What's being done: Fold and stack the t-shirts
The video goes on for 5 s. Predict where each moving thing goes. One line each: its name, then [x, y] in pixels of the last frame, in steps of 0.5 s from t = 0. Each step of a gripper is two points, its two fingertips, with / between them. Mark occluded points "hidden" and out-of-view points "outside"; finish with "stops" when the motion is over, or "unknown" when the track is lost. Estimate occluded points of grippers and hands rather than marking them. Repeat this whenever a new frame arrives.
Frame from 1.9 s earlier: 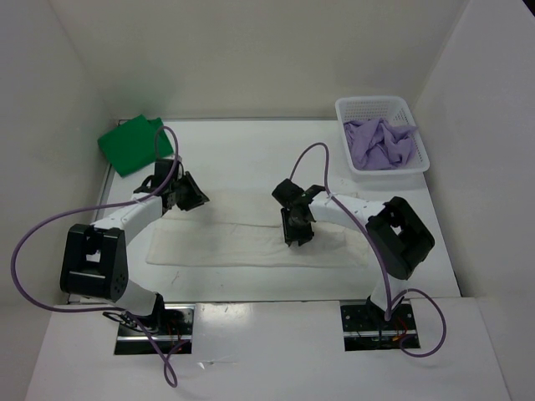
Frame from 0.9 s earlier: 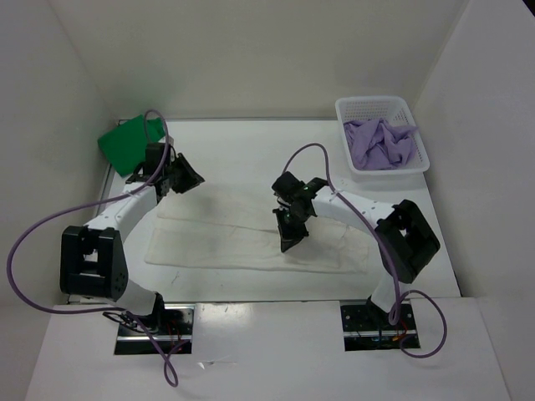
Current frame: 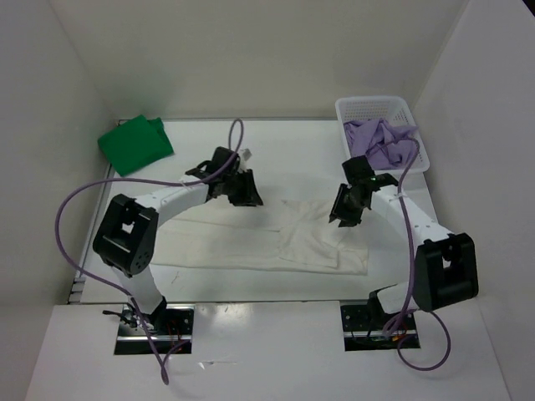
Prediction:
robot's left gripper: [257, 204]/[262, 203] [263, 211]/[269, 210] [237, 210]/[243, 207] [222, 209]/[228, 206] [228, 207]/[235, 205] [272, 243]/[281, 245] [275, 244]/[284, 245] [277, 244]/[285, 244] [279, 246]/[284, 245] [280, 247]/[281, 247] [279, 249]/[279, 249]
robot's right gripper: [331, 221]/[339, 225] [349, 210]/[359, 218] [350, 206]/[350, 206] [349, 189]/[357, 196] [329, 230]/[331, 233] [322, 248]/[328, 254] [321, 240]/[328, 246] [326, 232]/[332, 237] [341, 226]/[345, 230] stops

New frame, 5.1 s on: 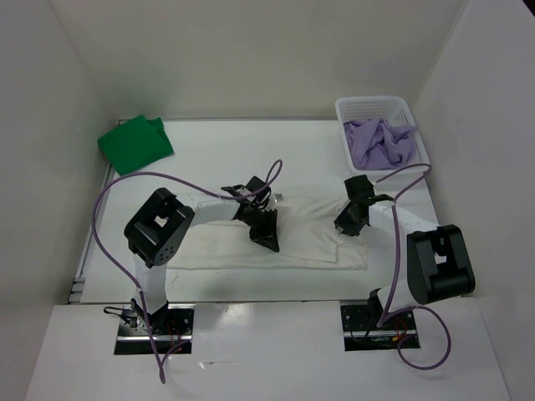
white t-shirt: [257, 232] [256, 234] [256, 234] [256, 234] [254, 233] [239, 228] [214, 215] [214, 214] [214, 212] [209, 206] [207, 200]
robot's left gripper: [278, 250]/[278, 250] [275, 252]/[275, 252] [271, 253]/[276, 253] [262, 228]/[268, 228] [207, 208]/[212, 204] [171, 219]/[174, 214] [211, 195]/[213, 194] [217, 191]/[217, 191] [221, 189]/[221, 189] [228, 188]/[228, 188] [230, 172]/[232, 171]
robot's right gripper: [338, 227]/[343, 231] [339, 228]/[339, 228] [341, 221]/[346, 225] [322, 238]/[322, 238] [321, 226]/[322, 227] [301, 209]/[301, 209] [262, 149]/[262, 149] [271, 160]/[271, 160] [306, 204]/[306, 204] [285, 159]/[285, 159] [259, 198]/[270, 200]

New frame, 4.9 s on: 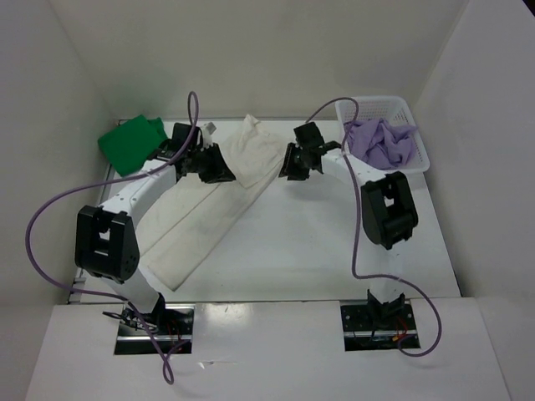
white t-shirt: [207, 200] [207, 200] [235, 204] [260, 206] [267, 206] [267, 206] [267, 205] [268, 197] [268, 189] [269, 182] [269, 174]
robot's left gripper: [233, 179]/[234, 178] [225, 173]/[228, 172] [225, 181]/[229, 179] [228, 188]/[234, 186] [212, 248]/[231, 242] [214, 274]/[227, 270] [218, 281]/[225, 279] [225, 284]/[225, 284] [228, 244]/[228, 244] [233, 192]/[233, 192] [236, 173]/[237, 173]
robot's right gripper: [279, 176]/[286, 178] [236, 219]/[246, 223] [253, 216]/[253, 216] [300, 209]/[307, 212] [305, 240]/[314, 245] [303, 277]/[313, 282] [306, 287]/[312, 290] [306, 287]/[306, 287] [307, 244]/[307, 244] [306, 187]/[306, 187] [307, 171]/[307, 171]

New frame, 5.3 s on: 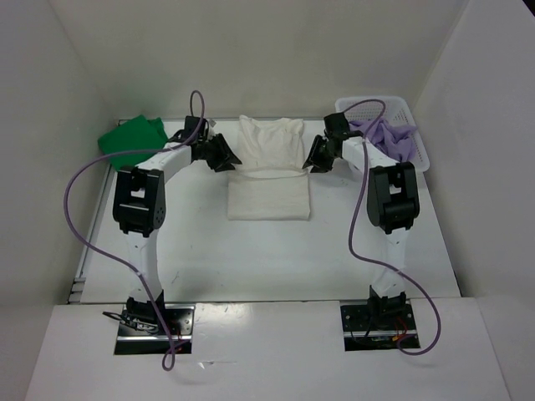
white t-shirt: [269, 170] [269, 170] [269, 181] [268, 187] [267, 193] [267, 200] [269, 202] stops
robot's left gripper: [235, 167]/[241, 163] [251, 196]/[254, 194] [239, 228]/[242, 225] [229, 219]/[234, 215] [234, 239]/[239, 236] [226, 232]/[228, 231] [249, 151]/[249, 151] [254, 152]/[254, 152] [250, 145]/[261, 137] [227, 189]/[236, 184] [212, 267]/[225, 257]
robot's right gripper: [304, 167]/[311, 170] [290, 195]/[290, 195] [291, 221]/[291, 221] [288, 217]/[289, 217] [287, 231]/[287, 231] [290, 245]/[291, 245] [282, 226]/[282, 226] [282, 223]/[282, 223] [283, 224]/[283, 224] [303, 236]/[308, 239] [311, 249]/[320, 256]

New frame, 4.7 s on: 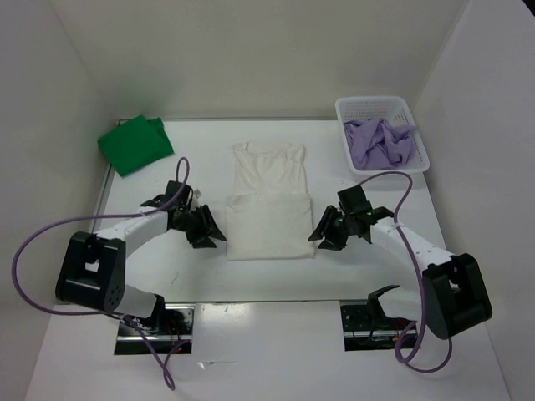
white t-shirt: [270, 203] [270, 203] [270, 203] [271, 204] [275, 200] [279, 177] [279, 153] [270, 181] [270, 206] [272, 200] [276, 190]
robot's left gripper: [217, 245]/[225, 239] [216, 264]/[228, 254] [228, 258]/[231, 256] [225, 257]/[225, 257] [229, 203]/[229, 203] [244, 158]/[244, 158] [249, 133]/[249, 133] [226, 200]/[226, 200] [219, 248]/[219, 248] [235, 172]/[235, 172] [229, 156]/[236, 151]
robot's right gripper: [309, 240]/[318, 246] [310, 253]/[318, 260] [308, 253]/[308, 253] [305, 260]/[305, 260] [309, 224]/[309, 224] [319, 172]/[319, 172] [313, 144]/[313, 144] [301, 208]/[301, 208] [312, 260]/[312, 260] [312, 181]/[312, 181] [306, 158]/[311, 161]

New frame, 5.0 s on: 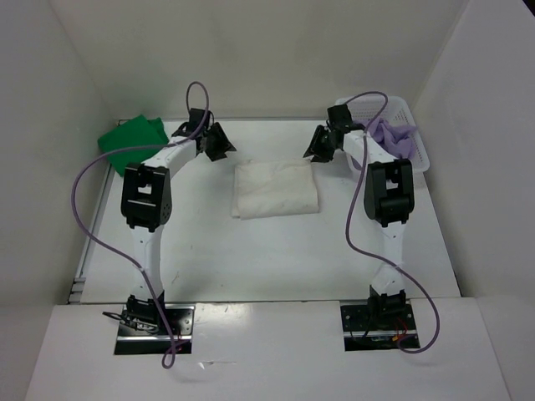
white t-shirt: [276, 190] [276, 190] [276, 190] [275, 191] [273, 191] [272, 190] [272, 190] [289, 189] [201, 155] [157, 141] [155, 142]
robot's left gripper: [228, 155]/[236, 150] [268, 179]/[276, 175] [262, 206]/[270, 201] [259, 174]/[268, 168] [244, 175]/[251, 168] [221, 168]/[235, 159] [231, 190]/[246, 182] [266, 183]/[266, 183] [212, 118]/[212, 118] [141, 171]/[151, 151] [236, 200]/[244, 194]
robot's right gripper: [305, 156]/[312, 160] [293, 148]/[293, 148] [278, 164]/[278, 164] [286, 163]/[286, 163] [303, 209]/[303, 209] [300, 192]/[309, 196] [300, 191]/[313, 197] [300, 192]/[313, 198] [302, 191]/[315, 198] [300, 196]/[312, 202] [286, 208]/[286, 208]

